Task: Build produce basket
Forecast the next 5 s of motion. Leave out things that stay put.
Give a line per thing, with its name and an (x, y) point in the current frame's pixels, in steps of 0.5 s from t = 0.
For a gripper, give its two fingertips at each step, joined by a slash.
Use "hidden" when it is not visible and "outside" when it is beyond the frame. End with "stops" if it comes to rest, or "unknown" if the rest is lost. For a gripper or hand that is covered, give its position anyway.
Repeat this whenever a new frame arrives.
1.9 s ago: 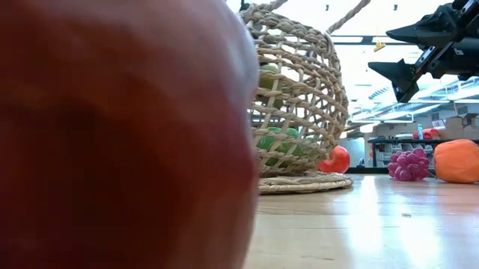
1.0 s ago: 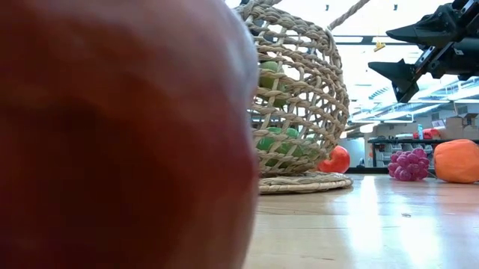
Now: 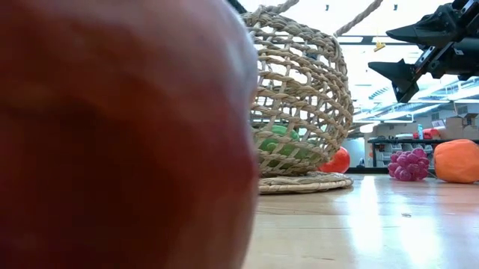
robot's left gripper: (252, 16)/(262, 34) outside outside (203, 15)/outside (192, 21)/outside (114, 61)/outside (97, 111)/outside (96, 118)/outside (92, 113)/(48, 118) (19, 118)/outside outside

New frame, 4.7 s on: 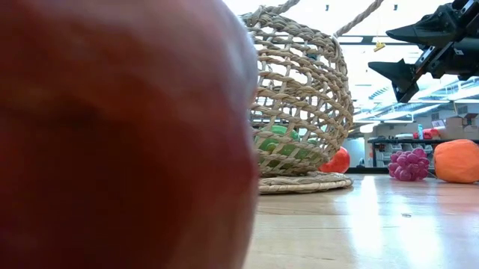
robot's left gripper: outside outside outside (1, 150)/outside outside (10, 121)/outside (84, 87)/(66, 96) (153, 25)/(153, 9) outside outside outside

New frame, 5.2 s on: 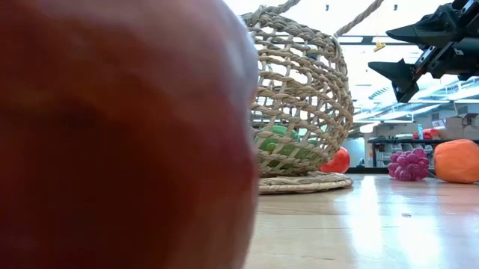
dark red fruit: hidden hidden (285, 33) (277, 72) (268, 102) (261, 115) (249, 137) (246, 142) stops
robot's left gripper: outside outside (289, 2)/(271, 27) (285, 66)/(266, 83) (273, 93)/(261, 106) (266, 96)/(252, 109) (266, 89)/(251, 105) (281, 3)/(281, 12) outside (185, 35)/(186, 15) (94, 76)/(103, 59)

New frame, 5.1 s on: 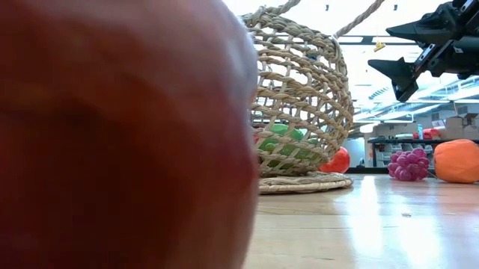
robot's left gripper: (62, 73)/(74, 55) outside outside outside outside outside outside outside/(28, 83) (142, 26)/outside outside outside

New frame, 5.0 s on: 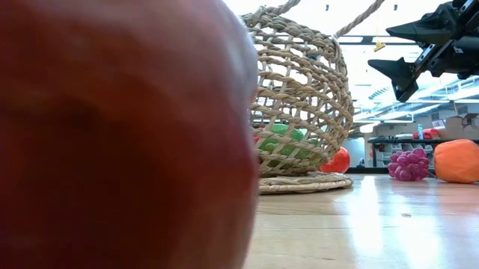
yellow lemon: hidden hidden hidden hidden (281, 21) (258, 63) (258, 77) (280, 105) (298, 127) stops
robot's left gripper: outside outside outside outside (280, 11)/(273, 41) (256, 63)/(251, 82) (252, 67)/(246, 89) (254, 37)/(261, 57) outside (176, 19)/(189, 11) (167, 36)/(170, 22)

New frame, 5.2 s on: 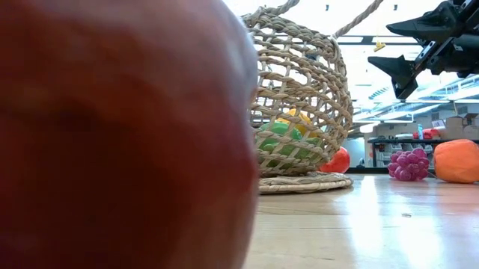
bright red tomato: (334, 161) (334, 161) (334, 161) (334, 161) (334, 161) (334, 161) (334, 161) (334, 161) (333, 160) (330, 134) (326, 68)
robot's left gripper: (160, 35)/(160, 20) (149, 51)/(148, 38) (147, 80)/(146, 69) stops
robot's right gripper: (388, 29)/(369, 58) (388, 23)/(369, 55) (396, 1)/(372, 32) outside/(378, 1) (353, 53)/(361, 62) (335, 104)/(345, 111) (326, 128)/(340, 134) (321, 146)/(336, 147) (325, 161)/(339, 162) (321, 141)/(334, 146) (313, 65)/(321, 81)

